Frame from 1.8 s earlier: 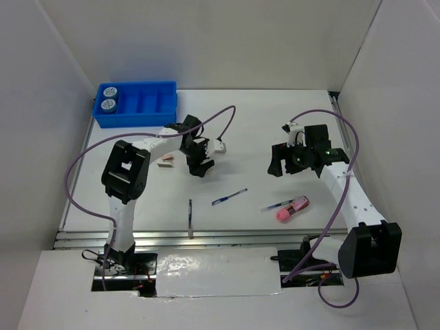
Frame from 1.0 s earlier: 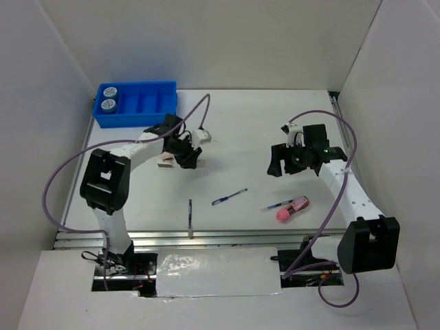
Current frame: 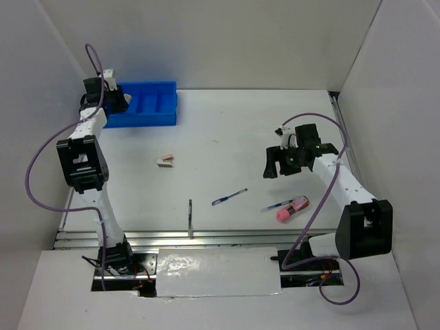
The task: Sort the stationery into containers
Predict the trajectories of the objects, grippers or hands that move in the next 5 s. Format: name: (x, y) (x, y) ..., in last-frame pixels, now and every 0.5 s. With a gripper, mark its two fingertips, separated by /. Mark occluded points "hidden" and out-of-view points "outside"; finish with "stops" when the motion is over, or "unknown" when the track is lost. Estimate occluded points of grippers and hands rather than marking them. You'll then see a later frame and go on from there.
small white eraser: (126, 99) (129, 94) (126, 109) (126, 109) (126, 109) (126, 109) (126, 109) (126, 109) (126, 109) hidden (126, 109)
pink and white mini stapler: (166, 162) (166, 162) (166, 162) (166, 162) (166, 161) (166, 160) (166, 160) (166, 159) hidden (146, 123) (129, 88)
robot's left gripper: (121, 105)/(128, 104) (122, 101)/(129, 100) (121, 98)/(135, 98) (160, 141)/(168, 148) (158, 159)/(166, 166) (158, 145)/(167, 154) (158, 152)/(168, 163) (160, 154)/(169, 164) (165, 156)/(169, 163) (133, 110)/(141, 113) (125, 94)/(134, 95)

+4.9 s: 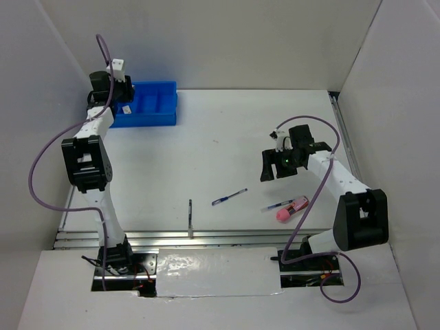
pink and white mini stapler: (129, 88) hidden (131, 105) hidden (131, 105) stops
pink-capped tube: (292, 209) (292, 209) (292, 209) (292, 209) (292, 209) (292, 210) (292, 210) (259, 137) (220, 146) (216, 147) (212, 147)
robot's left gripper: (124, 90)/(133, 91) (123, 92)/(133, 93) (114, 88)/(132, 88) (128, 93)/(144, 101) (154, 133)/(166, 144) (152, 128)/(164, 139) (151, 127)/(164, 139) (130, 121)/(147, 123) (119, 135)/(138, 133) (130, 146)/(148, 144) (141, 140)/(161, 139)
robot's right gripper: (261, 180)/(276, 177) (262, 180)/(277, 177) (267, 176)/(284, 172) (295, 200)/(307, 186) (300, 215)/(301, 194) (299, 222)/(293, 203) (299, 215)/(295, 202) (258, 150)/(263, 139) (214, 152)/(225, 153) (212, 150)/(222, 154) (208, 140)/(226, 146)

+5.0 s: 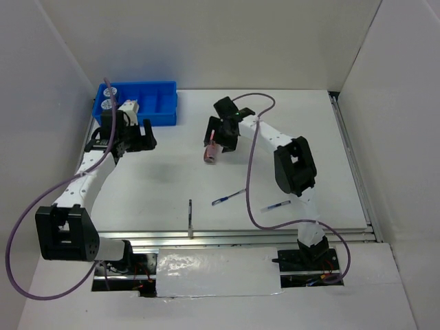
pink-capped tube: (212, 147) (206, 146) (202, 145) (174, 107) (149, 78) (147, 83) (148, 96) (151, 104) stops
robot's left gripper: (136, 143)/(156, 142) (184, 134)/(202, 136) (194, 153)/(204, 156) (176, 130)/(189, 132) (139, 91)/(152, 91) (140, 95)/(152, 95) (141, 97)/(157, 97) (146, 94)/(153, 106) (193, 198)/(183, 208) (200, 211)/(191, 216) (195, 210)/(188, 213)
robot's right gripper: (206, 145)/(223, 151) (281, 118)/(298, 126) (290, 140)/(306, 150) (280, 146)/(294, 154) (275, 147)/(289, 154) (274, 150)/(288, 156) (270, 153)/(284, 157) (265, 156)/(280, 156) (271, 154)/(286, 155) (275, 154)/(290, 155) (275, 154)/(290, 155)

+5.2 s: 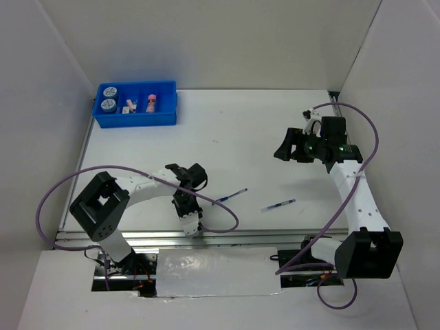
black pen with clear cap: hidden hidden (180, 168) (168, 94) hidden hidden (167, 102) stops
robot's left gripper: (192, 211)/(187, 213) (180, 212)/(179, 213) (180, 163)/(181, 165) (167, 99)/(168, 99) (160, 92)/(162, 92) (163, 94)/(164, 94) (160, 101)/(170, 101) (137, 83)/(150, 88) (144, 133)/(156, 139) (148, 141)/(159, 146) (149, 142)/(160, 147)
robot's right gripper: (275, 154)/(290, 156) (275, 154)/(290, 155) (274, 155)/(289, 156) (274, 156)/(289, 158) (275, 155)/(289, 158) (274, 154)/(288, 158) (263, 160)/(276, 159) (241, 184)/(246, 173) (235, 197)/(236, 188) (240, 194)/(240, 185) (231, 195)/(230, 186)

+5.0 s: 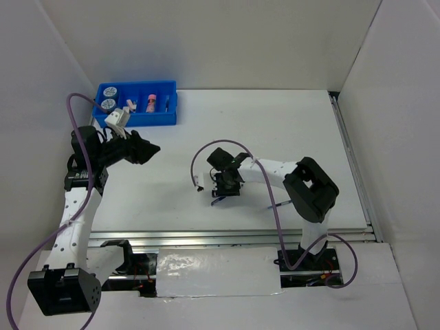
blue ballpoint pen: (227, 196) (225, 197) (221, 190) (229, 137) (228, 128) (227, 127) (227, 127) (213, 116) (155, 70) (161, 82) (172, 93)
robot's left gripper: (149, 142)/(160, 147) (143, 141)/(154, 145) (140, 140)/(149, 142) (167, 145)/(177, 148) (197, 142)/(203, 143) (218, 139)/(223, 141) (223, 141)/(226, 142) (223, 141)/(223, 141) (160, 87)/(160, 87) (161, 96)/(161, 96) (170, 102)/(170, 102)
robot's right gripper: (231, 195)/(230, 186) (219, 201)/(218, 197) (217, 197)/(217, 196) (233, 122)/(233, 123) (229, 119)/(229, 120) (228, 120)/(228, 121) (227, 120)/(228, 121) (227, 115)/(229, 120) (259, 116)/(268, 120) (275, 136)/(288, 135) (285, 148)/(297, 146)

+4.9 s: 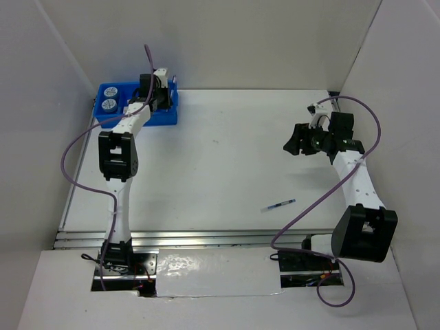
blue ballpoint pen: (172, 91) (174, 99) stops
blue pen with clear cap: (278, 205) (278, 205) (278, 205) (278, 205) (278, 205) (278, 205) (246, 169) (234, 140) (232, 133) (227, 129) (220, 124)
robot's left gripper: (171, 103)/(171, 103) (166, 103)/(173, 103) (157, 81)/(168, 82) (152, 84)/(163, 89) (153, 112)/(165, 117) (153, 115)/(165, 119) (158, 130)/(168, 132) (194, 149)/(202, 151) (212, 148)/(218, 148) (227, 153)/(230, 154) (229, 150)/(230, 150)
robot's right gripper: (284, 147)/(297, 145) (286, 150)/(299, 147) (286, 164)/(293, 158) (279, 200)/(280, 193) (271, 211)/(270, 201) (272, 209)/(272, 205) (240, 162)/(240, 162) (234, 133)/(234, 134) (234, 127)/(234, 127) stops

